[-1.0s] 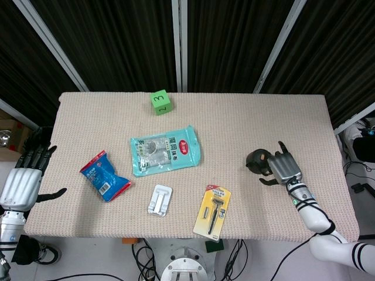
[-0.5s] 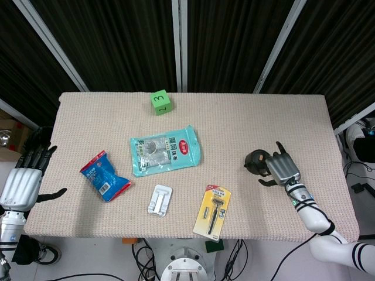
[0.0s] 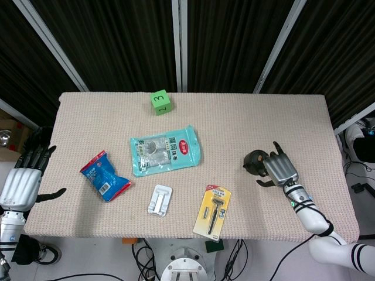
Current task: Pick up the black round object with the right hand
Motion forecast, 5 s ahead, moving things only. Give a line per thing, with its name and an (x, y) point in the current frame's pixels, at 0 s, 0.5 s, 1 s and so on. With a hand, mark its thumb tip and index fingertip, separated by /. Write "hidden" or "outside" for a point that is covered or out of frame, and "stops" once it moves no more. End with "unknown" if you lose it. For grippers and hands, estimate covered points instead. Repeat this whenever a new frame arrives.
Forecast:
right robot hand: (257, 181)/(261, 172) (255, 182)/(261, 172) (254, 184)/(260, 173) (253, 184)/(260, 173) (254, 185)/(261, 174) (255, 186)/(262, 175) (256, 187)/(263, 176) (255, 187)/(262, 176) (253, 182)/(262, 174) (253, 173)/(263, 173) (250, 166)/(262, 168)

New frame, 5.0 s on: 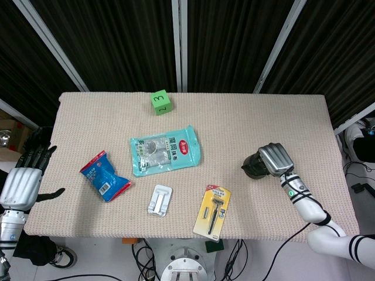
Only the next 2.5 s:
black round teapot: (255, 166) (252, 167) (250, 167) (249, 166) (250, 162) (250, 159)
right robot hand: (250, 166)/(262, 168) (247, 163)/(260, 167) (246, 162)/(258, 166) (244, 159)/(256, 164) (241, 156)/(255, 163) (238, 155)/(254, 162)

